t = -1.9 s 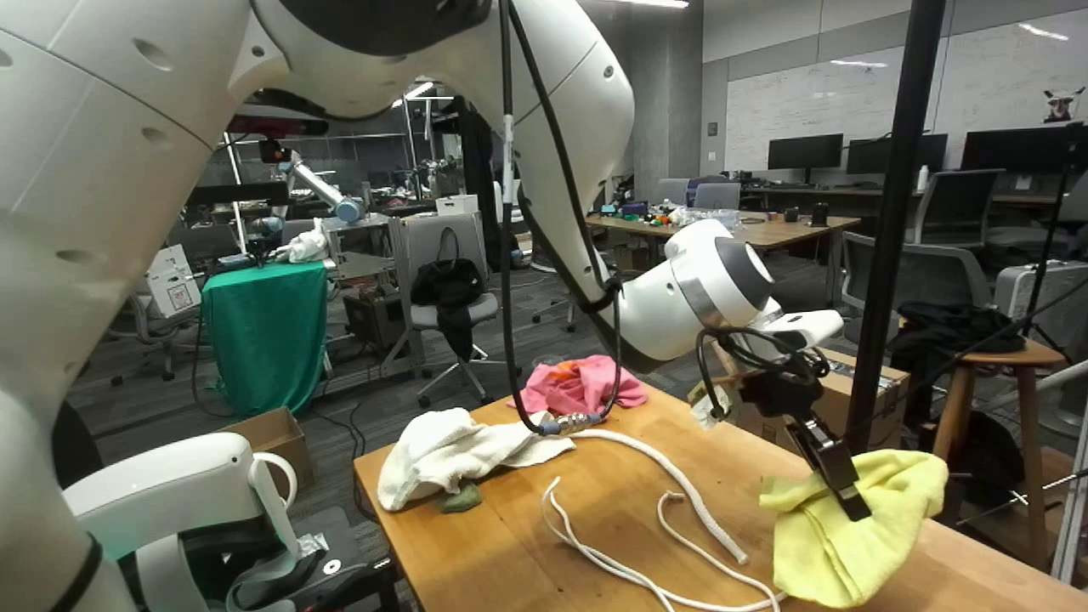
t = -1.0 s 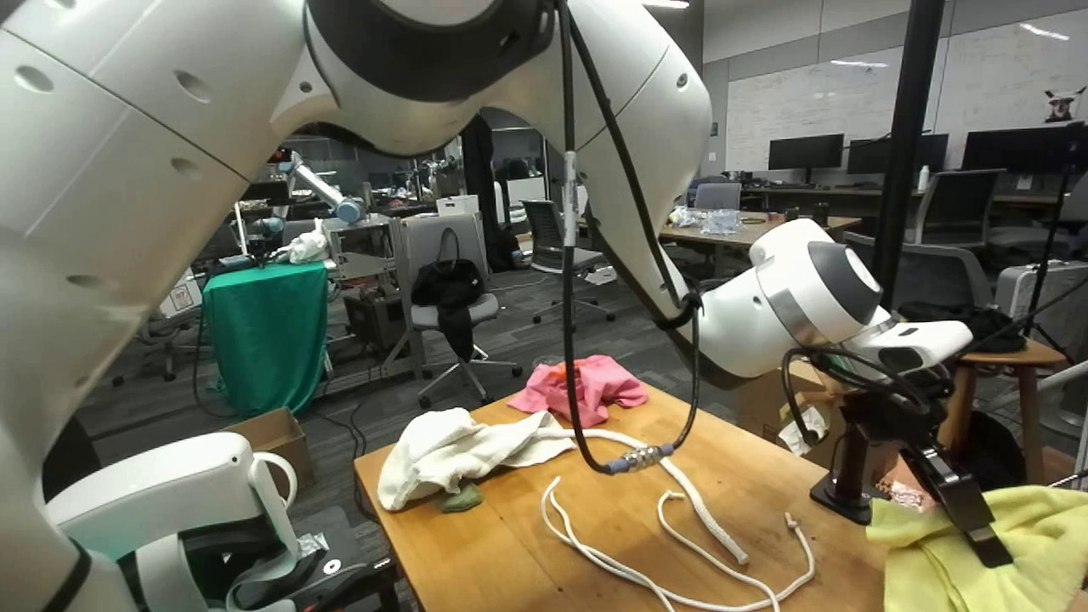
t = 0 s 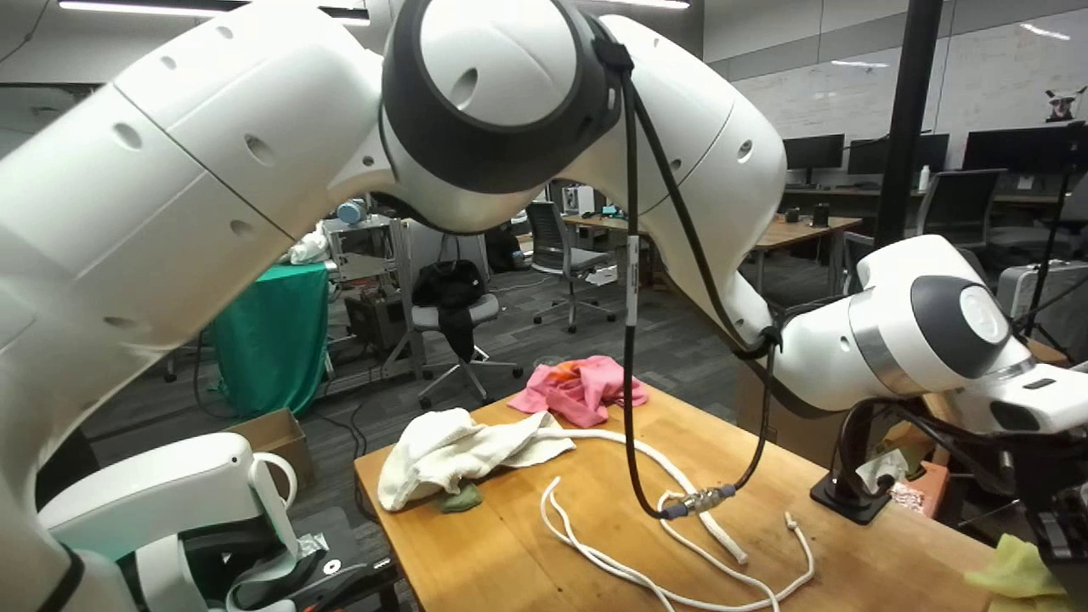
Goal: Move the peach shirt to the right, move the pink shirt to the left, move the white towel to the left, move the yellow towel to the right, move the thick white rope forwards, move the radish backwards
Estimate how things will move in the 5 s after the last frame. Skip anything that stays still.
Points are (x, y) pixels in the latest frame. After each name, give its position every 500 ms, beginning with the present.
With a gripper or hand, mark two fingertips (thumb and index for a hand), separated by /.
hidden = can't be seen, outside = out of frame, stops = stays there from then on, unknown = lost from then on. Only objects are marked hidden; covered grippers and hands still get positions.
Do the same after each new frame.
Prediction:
human hand on the right: outside outside outside outside outside outside (75, 287)/(82, 299) (98, 298)/(115, 306) (132, 311)/(148, 316) (144, 316)/(159, 323) (134, 335)/(151, 340)
gripper: outside outside outside/(1016, 560) (881, 527)/(856, 492) (762, 497)/(735, 470) (663, 477)/(635, 457) (623, 452)/(593, 439) (608, 431)/(577, 419) (601, 423)/(574, 409) stops

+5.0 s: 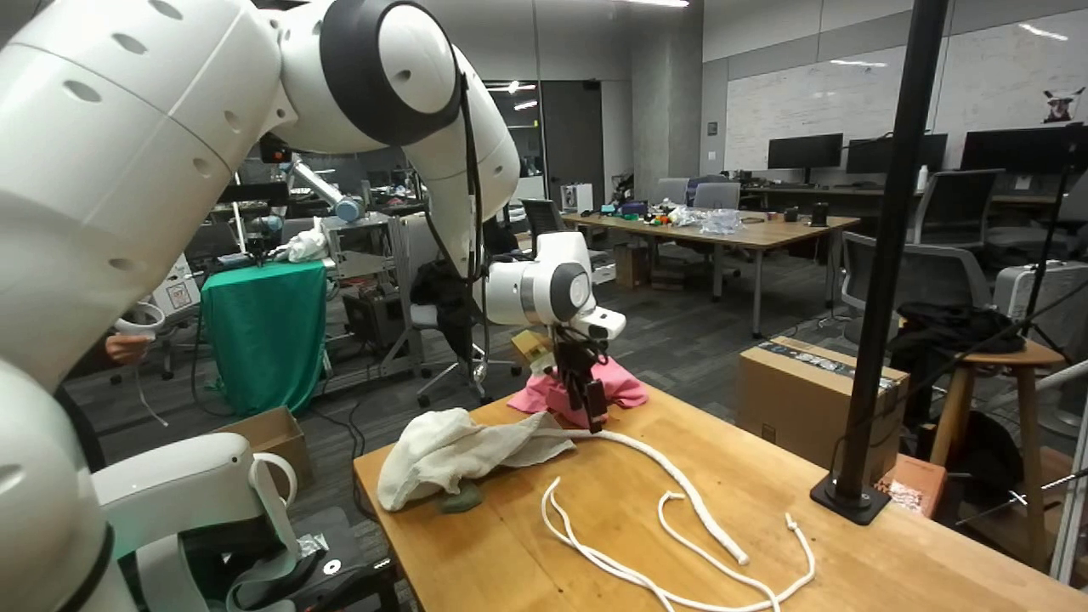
thick white rope: (658, 466) (658, 466) (658, 466) (658, 466) (658, 466) (658, 466) (664, 472) (669, 470) (673, 458) (676, 443) (683, 413)
human hand on the right: (134, 335)/(151, 340) (128, 348)/(143, 353) (133, 357)/(149, 362) (135, 360)/(150, 365) (121, 370)/(136, 376) (93, 389)/(108, 394) (85, 391)/(98, 396) outside outside outside outside
gripper: (597, 430)/(578, 409) (608, 444)/(591, 421) (617, 452)/(601, 427) (618, 458)/(603, 432) (619, 457)/(604, 432) (621, 461)/(608, 433) (627, 462)/(621, 446) (628, 458)/(627, 455) (636, 445)/(634, 442) (647, 424)/(645, 421) (673, 387)/(670, 385)

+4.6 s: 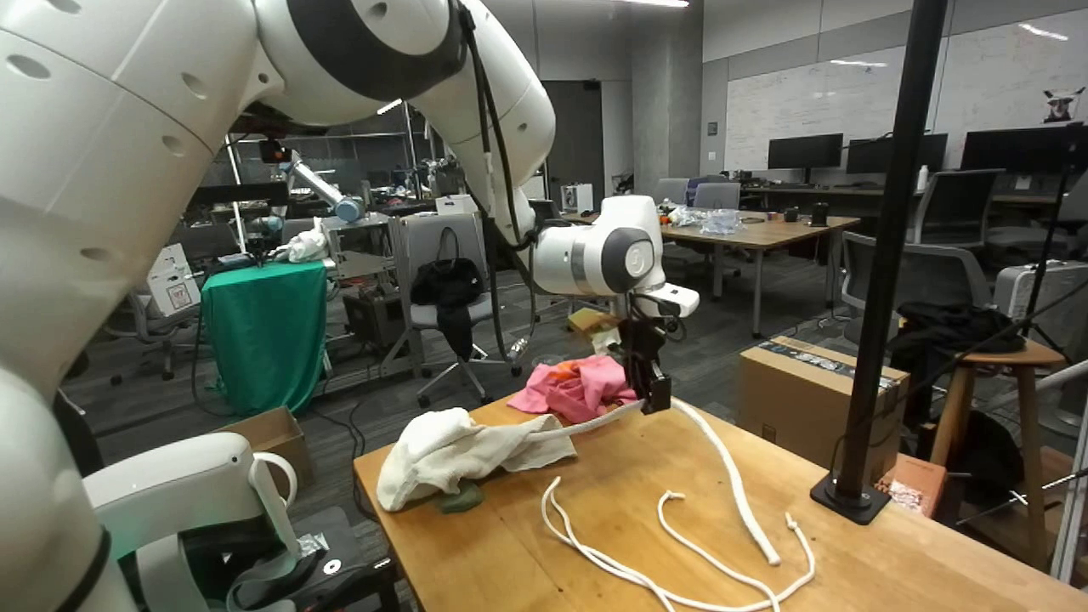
thick white rope: (677, 440) (685, 407) (693, 373) (699, 336) (700, 294) (713, 292) (724, 324) (733, 375) (737, 446) (736, 511) (710, 541)
gripper: (652, 418)/(649, 416) (679, 378)/(676, 376) (701, 330)/(699, 329) (710, 277)/(707, 276) (709, 222)/(706, 221) (711, 221)/(709, 220) (729, 256)/(727, 255) (737, 294)/(736, 294) (742, 361)/(742, 359) (761, 465)/(761, 461) (794, 559)/(795, 553)

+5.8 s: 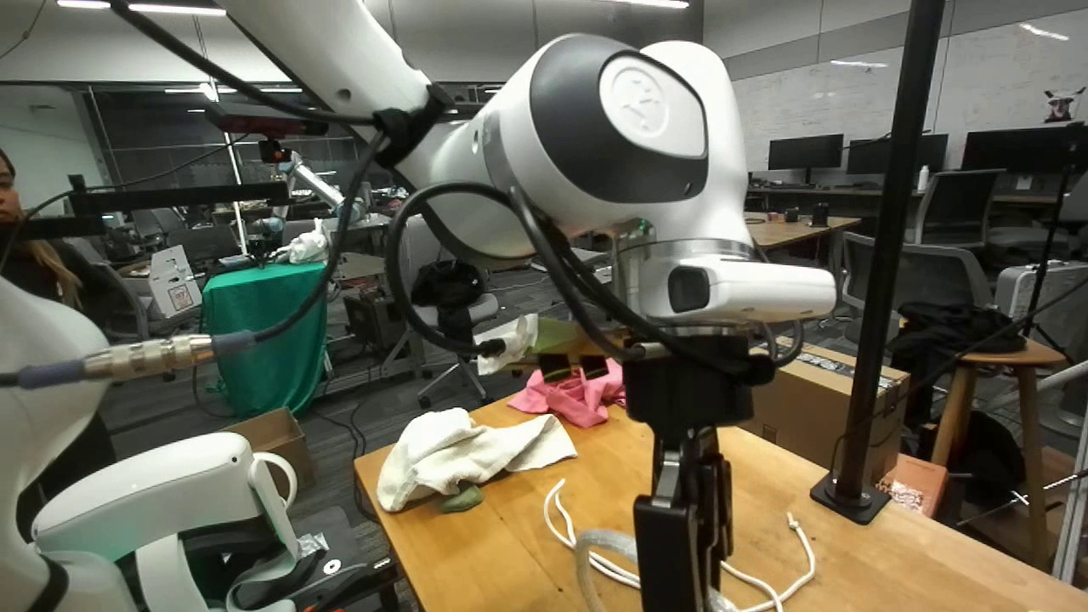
thick white rope: (668, 588) (636, 594) (604, 600) (575, 605) hidden hidden hidden hidden hidden hidden hidden
human hand on the right: outside outside outside outside outside outside outside outside outside (53, 265)/(71, 279) (94, 252)/(113, 260)
gripper: outside outside outside outside outside outside outside outside/(650, 582) (634, 544)/(618, 500) (584, 460)/(560, 434) (543, 429)/(511, 416)

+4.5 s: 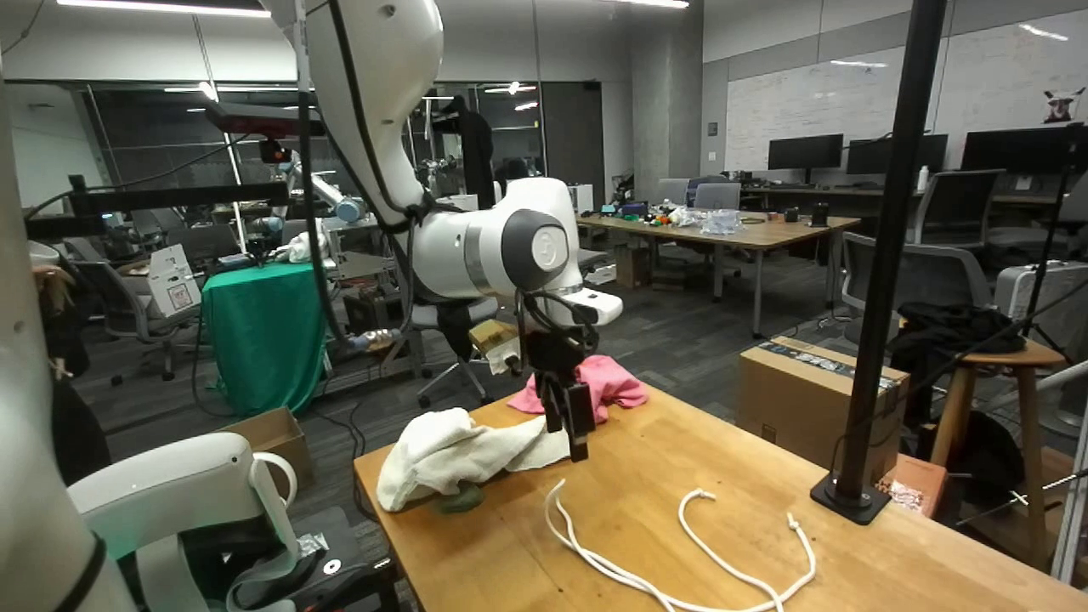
human hand on the right: (53, 265)/(71, 279) (97, 251)/(116, 259) (139, 235)/(158, 238) (169, 219)/(188, 223) (183, 212)/(201, 219) (194, 212)/(211, 220) (199, 224)/(216, 233) (202, 237)/(218, 245) (202, 248)/(216, 255) (201, 258)/(212, 265) (196, 269)/(206, 274)
gripper: (581, 457)/(556, 432) (541, 427)/(509, 415) (528, 395)/(492, 393) (503, 366)/(463, 375) (479, 341)/(439, 356) (465, 338)/(425, 353) (452, 359)/(414, 374) (455, 368)/(418, 386) (465, 377)/(428, 396) (476, 384)/(438, 404) (482, 387)/(443, 409)

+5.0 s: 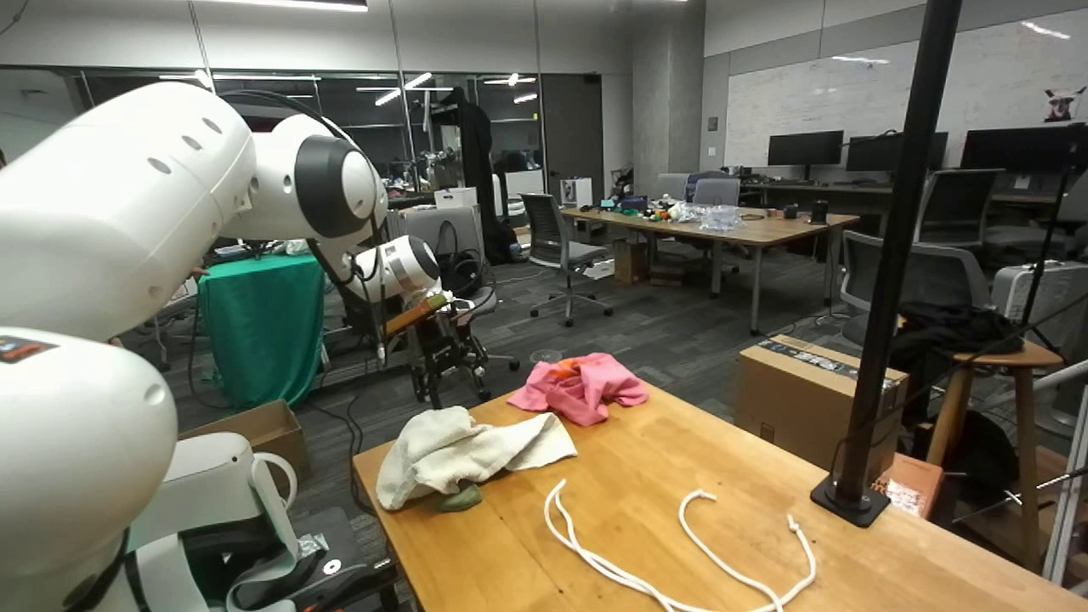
white towel: (462, 454) (462, 454) (459, 456) (459, 456) (459, 456) (459, 456) (461, 449) (466, 437) (480, 418) (495, 419) (504, 423)
plush radish with green leaves: (456, 486) (456, 486) (456, 486) (456, 486) (456, 486) (456, 486) (455, 478) (453, 464) (459, 440) hidden hidden
gripper: (482, 387)/(443, 409) (485, 397)/(445, 417) (473, 408)/(431, 423) (459, 416)/(415, 428) (459, 424)/(415, 435) (455, 427)/(431, 433) (447, 429)/(442, 430) (452, 412)/(447, 413) (474, 369)/(469, 370) (498, 366)/(494, 366) (506, 372)/(501, 372)

